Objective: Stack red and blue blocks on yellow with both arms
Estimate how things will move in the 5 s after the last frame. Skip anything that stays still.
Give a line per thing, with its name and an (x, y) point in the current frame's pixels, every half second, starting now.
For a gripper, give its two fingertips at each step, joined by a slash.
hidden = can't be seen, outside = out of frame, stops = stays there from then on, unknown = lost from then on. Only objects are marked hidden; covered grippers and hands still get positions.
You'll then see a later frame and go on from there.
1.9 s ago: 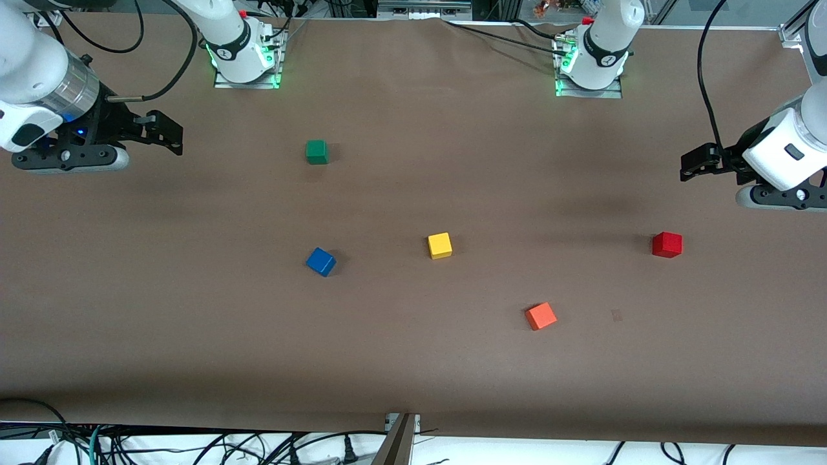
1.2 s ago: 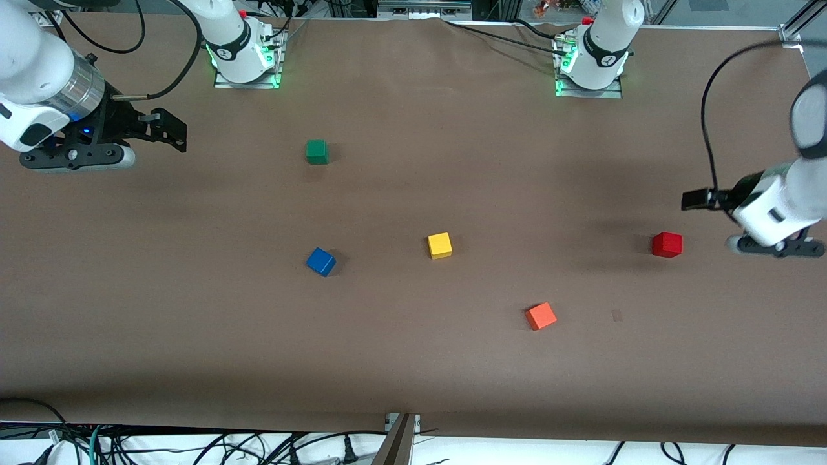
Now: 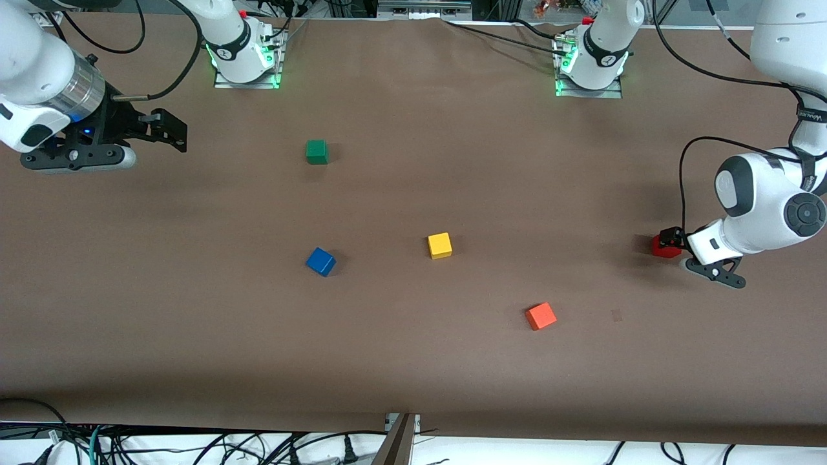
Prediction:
red block: (667, 244) (667, 244) (667, 244) (668, 245) (669, 246) (665, 247) (613, 253) (523, 247) hidden hidden hidden
robot's left gripper: (662, 246)/(696, 259) (658, 248)/(692, 262) (658, 249)/(692, 262) (657, 247)/(690, 261) (657, 242)/(689, 255) (660, 238)/(678, 243) (619, 244)/(639, 249) (497, 235)/(519, 235) (434, 231)/(454, 228) (426, 236)/(446, 232) (427, 237)/(447, 233)
robot's right gripper: (132, 151)/(183, 148) (132, 151)/(183, 148) (132, 151)/(184, 148) (132, 151)/(184, 148) (132, 151)/(183, 148) (157, 161)/(205, 156) (223, 213)/(265, 213) (274, 256)/(308, 264) (296, 257)/(326, 271) (301, 257)/(327, 270) (302, 256)/(321, 261)

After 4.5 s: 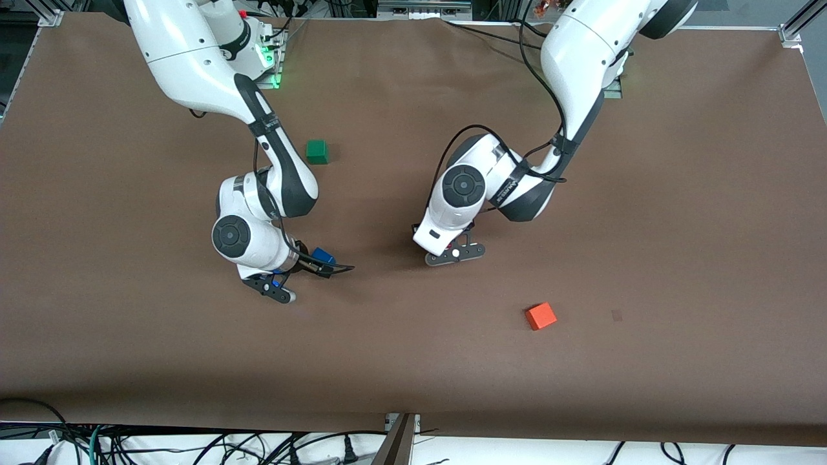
blue block: (320, 261) (315, 256) (305, 248) (324, 240) (375, 226) (426, 224) hidden (441, 229) stops
robot's left gripper: (427, 237)/(447, 233) (427, 236)/(446, 233) (426, 238)/(449, 234) (436, 243)/(474, 237) (549, 270)/(595, 266) (632, 238)/(683, 238) (670, 188)/(722, 185) (675, 182)/(725, 178) (677, 185)/(727, 180) stops
robot's right gripper: (300, 257)/(327, 270) (304, 256)/(322, 262) (293, 249)/(314, 248) (312, 241)/(334, 240) (364, 227)/(386, 226) (412, 225)/(435, 225) (425, 225)/(447, 225) (428, 227)/(450, 227) stops

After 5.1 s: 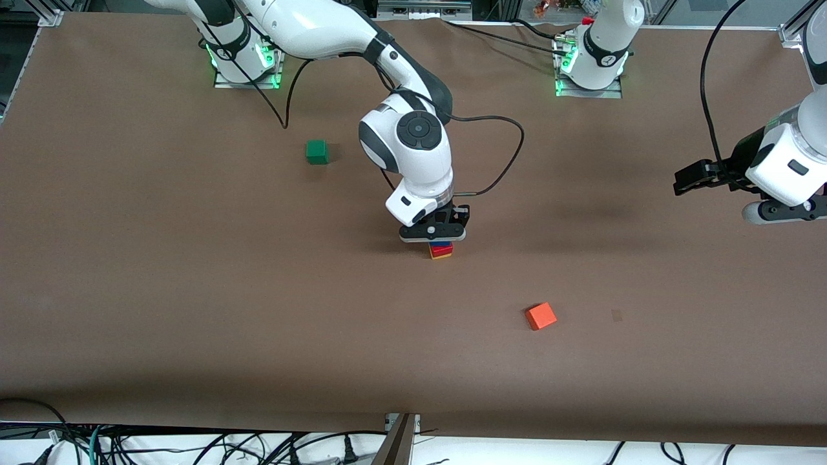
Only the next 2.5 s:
robot's right gripper: (429, 233)/(451, 233) (428, 234)/(452, 233) (421, 233)/(458, 232) (391, 231)/(431, 234) (282, 205)/(326, 208) (163, 130)/(212, 128)

